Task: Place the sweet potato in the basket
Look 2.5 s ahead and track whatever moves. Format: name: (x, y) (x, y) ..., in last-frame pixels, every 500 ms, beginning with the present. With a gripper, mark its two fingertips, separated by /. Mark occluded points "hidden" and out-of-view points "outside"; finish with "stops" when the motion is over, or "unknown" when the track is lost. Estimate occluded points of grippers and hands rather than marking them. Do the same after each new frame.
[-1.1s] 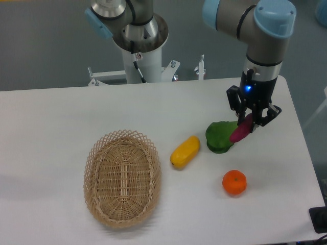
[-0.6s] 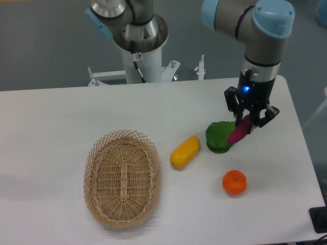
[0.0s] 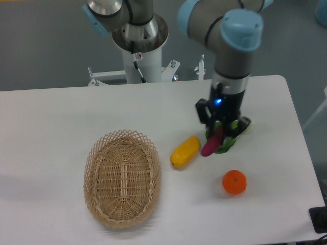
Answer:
purple sweet potato: (213, 142) (168, 161) (131, 174) (119, 177) (119, 178) (111, 179)
gripper: (220, 141)/(212, 137) (173, 160)/(165, 157) (137, 171)/(129, 168) (126, 173)/(119, 170) (127, 174)/(118, 170) (135, 178)/(109, 169)

